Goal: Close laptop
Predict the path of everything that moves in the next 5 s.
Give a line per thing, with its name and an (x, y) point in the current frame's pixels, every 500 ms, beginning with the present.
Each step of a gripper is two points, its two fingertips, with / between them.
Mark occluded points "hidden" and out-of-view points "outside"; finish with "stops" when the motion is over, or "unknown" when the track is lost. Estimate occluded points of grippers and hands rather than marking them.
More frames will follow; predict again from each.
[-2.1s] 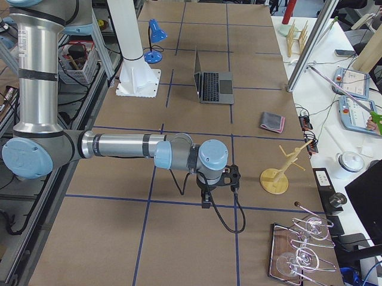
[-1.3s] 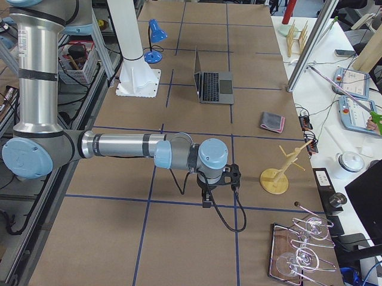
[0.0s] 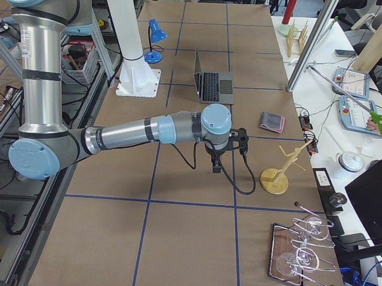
robot's left gripper: outside outside (198, 13)/(199, 14) (188, 33)/(188, 33) (186, 45)/(186, 45) (187, 53)/(187, 53) (192, 54)/(192, 54) (203, 54)/(203, 54) (214, 56)/(214, 56) (219, 62)/(219, 62) (223, 66)/(223, 66)
robot's right gripper: (215, 147)/(216, 168) (212, 104)/(209, 123) (192, 74)/(191, 84) (182, 74)/(182, 74) (179, 74)/(179, 74) (180, 75)/(180, 75) (187, 72)/(187, 72) (199, 71)/(199, 71) (208, 73)/(208, 73) (217, 80)/(217, 80) (225, 86)/(225, 86)

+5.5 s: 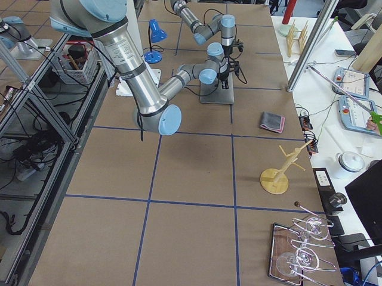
robot's left gripper: (227, 72)/(227, 72) (228, 74)/(228, 74) (229, 75)/(229, 75) (231, 59)/(233, 64) (226, 35)/(228, 39) (220, 7)/(218, 13) outside/(212, 0) outside stops
robot's right gripper: (227, 88)/(227, 88) (230, 87)/(230, 87) (232, 85)/(232, 85) (231, 81)/(231, 90) (220, 90)/(223, 102) (214, 118)/(219, 132) (211, 159)/(217, 179) (209, 171)/(213, 193) (194, 190)/(195, 212) (198, 190)/(197, 212) (204, 187)/(202, 210)

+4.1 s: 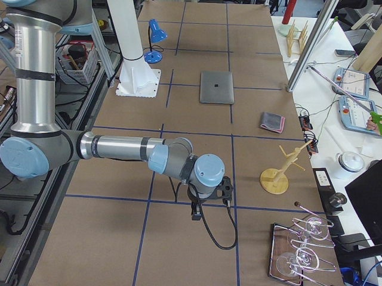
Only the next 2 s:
robot's right gripper: (194, 190)/(194, 213) (198, 189)/(198, 212) (204, 188)/(202, 210) stops

